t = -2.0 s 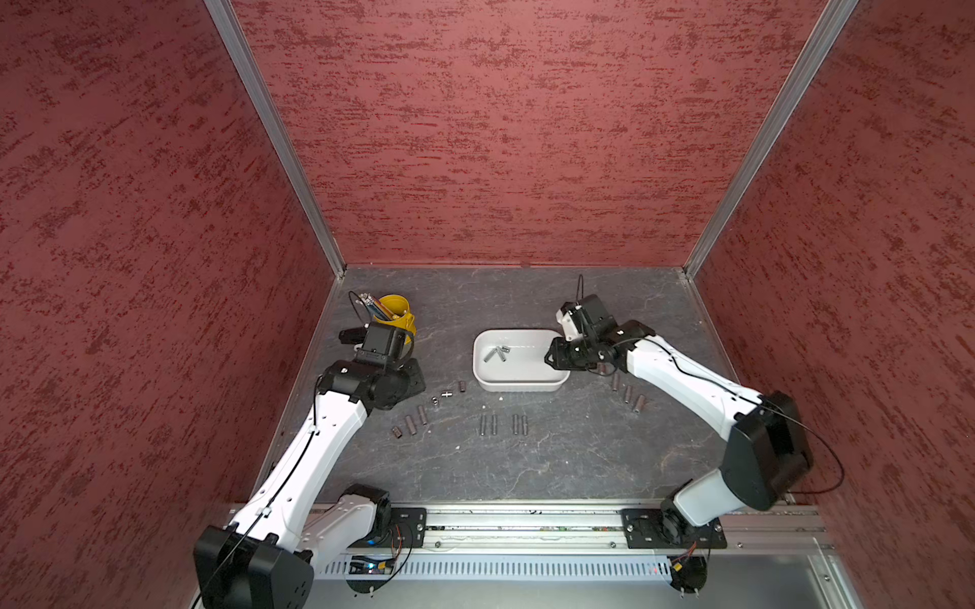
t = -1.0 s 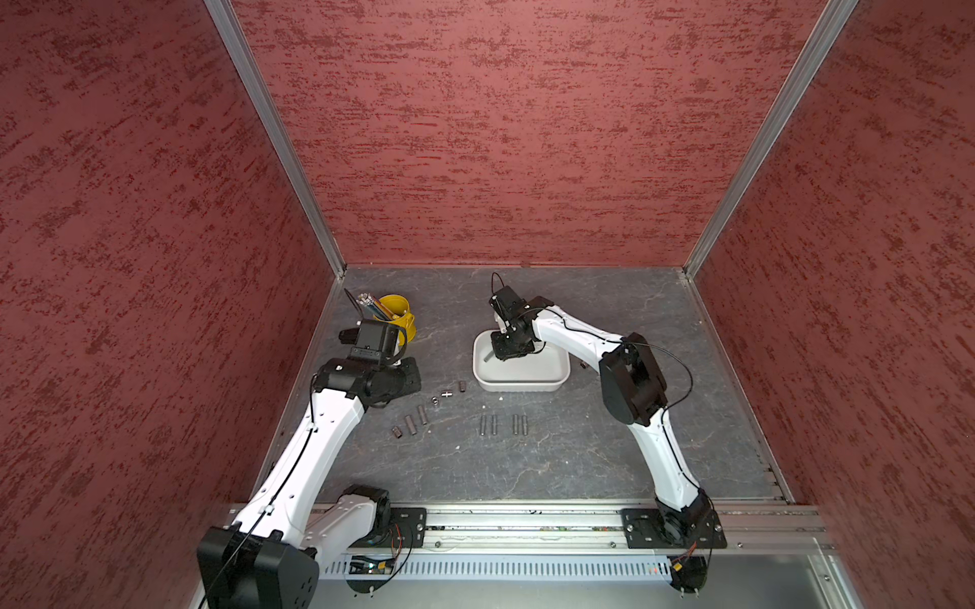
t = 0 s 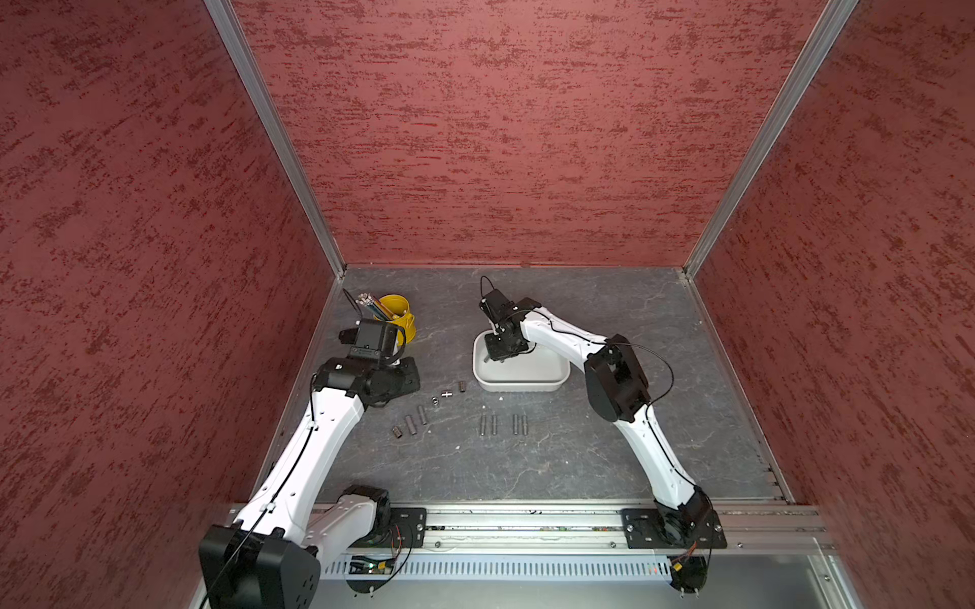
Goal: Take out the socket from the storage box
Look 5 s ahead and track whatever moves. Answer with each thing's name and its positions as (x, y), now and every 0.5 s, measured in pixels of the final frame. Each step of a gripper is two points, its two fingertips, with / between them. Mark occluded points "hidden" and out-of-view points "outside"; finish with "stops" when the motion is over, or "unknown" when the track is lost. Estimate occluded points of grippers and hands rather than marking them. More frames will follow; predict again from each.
long metal socket: (503, 356) hidden hidden hidden (533, 420) stops
robot's left gripper: (403, 383)/(418, 378) (403, 384)/(418, 378) (404, 384)/(419, 379) (404, 384)/(419, 379) (404, 384)/(420, 379) (404, 385)/(421, 379) (461, 351)/(477, 350) (495, 347)/(506, 349) (491, 351)/(501, 353) (493, 356)/(499, 358) (493, 348)/(497, 348)
robot's right gripper: (499, 354)/(503, 354) (507, 344)/(511, 343) (542, 389)/(546, 389) (535, 420)/(539, 421) (531, 420)/(538, 421) (531, 418)/(542, 419) (554, 397)/(567, 398) (578, 401)/(590, 402) stops

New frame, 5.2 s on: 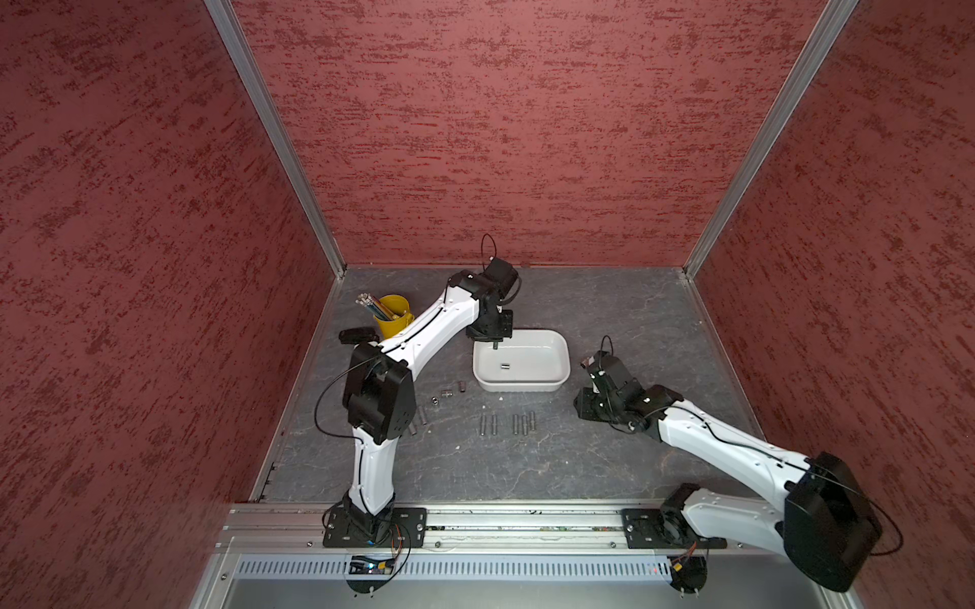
long metal socket: (495, 343) (498, 393) (501, 419) stops
robot's left gripper: (496, 339)/(499, 339) (502, 399)/(506, 399) (506, 416)/(510, 416) (503, 424)/(507, 423) (502, 423)/(511, 423) (498, 413)/(510, 412) (434, 382)/(449, 379) (411, 391)/(426, 388) stops
robot's right gripper: (575, 403)/(587, 404) (573, 403)/(585, 405) (573, 402)/(584, 404) (572, 402)/(584, 404) (572, 402)/(583, 404) (571, 401)/(583, 403) (548, 354)/(561, 353) (511, 345)/(523, 341) (501, 349)/(517, 345) (501, 354)/(516, 352) (506, 354)/(513, 353)

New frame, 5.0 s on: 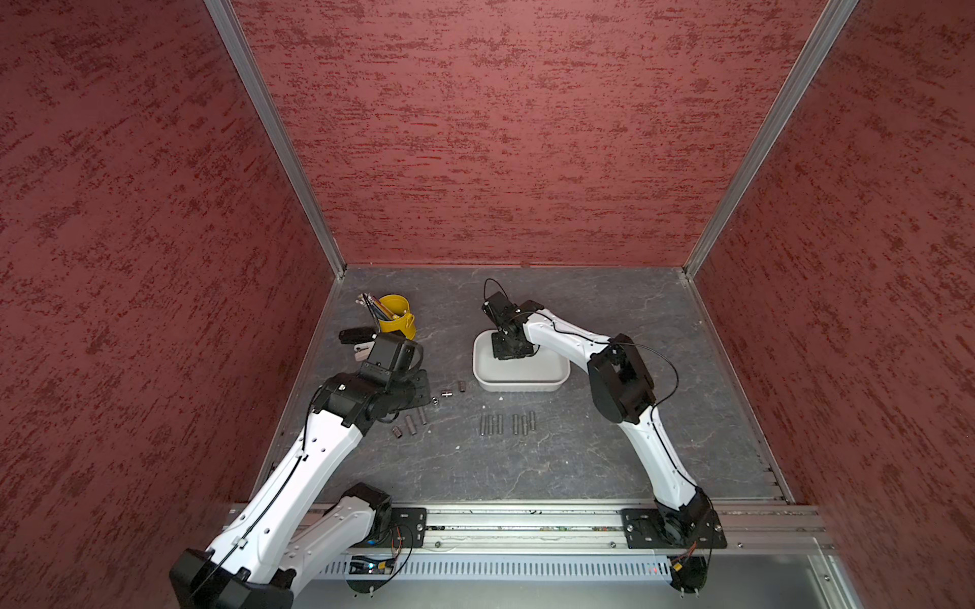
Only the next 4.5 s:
robot's left gripper: (412, 390)/(428, 387) (412, 390)/(428, 387) (413, 390)/(429, 387) (414, 391)/(430, 387) (413, 390)/(430, 387) (413, 390)/(430, 387) (413, 390)/(431, 387) (377, 367)/(418, 356) (380, 359)/(418, 356) (379, 341)/(415, 339)
robot's right gripper: (506, 354)/(513, 353) (516, 331)/(523, 330) (627, 348)/(634, 351) (662, 408)/(669, 412) (649, 412)/(657, 417) (646, 411)/(658, 418) (646, 406)/(660, 415) (659, 352)/(695, 372) (646, 365)/(684, 375) (631, 344)/(667, 350)

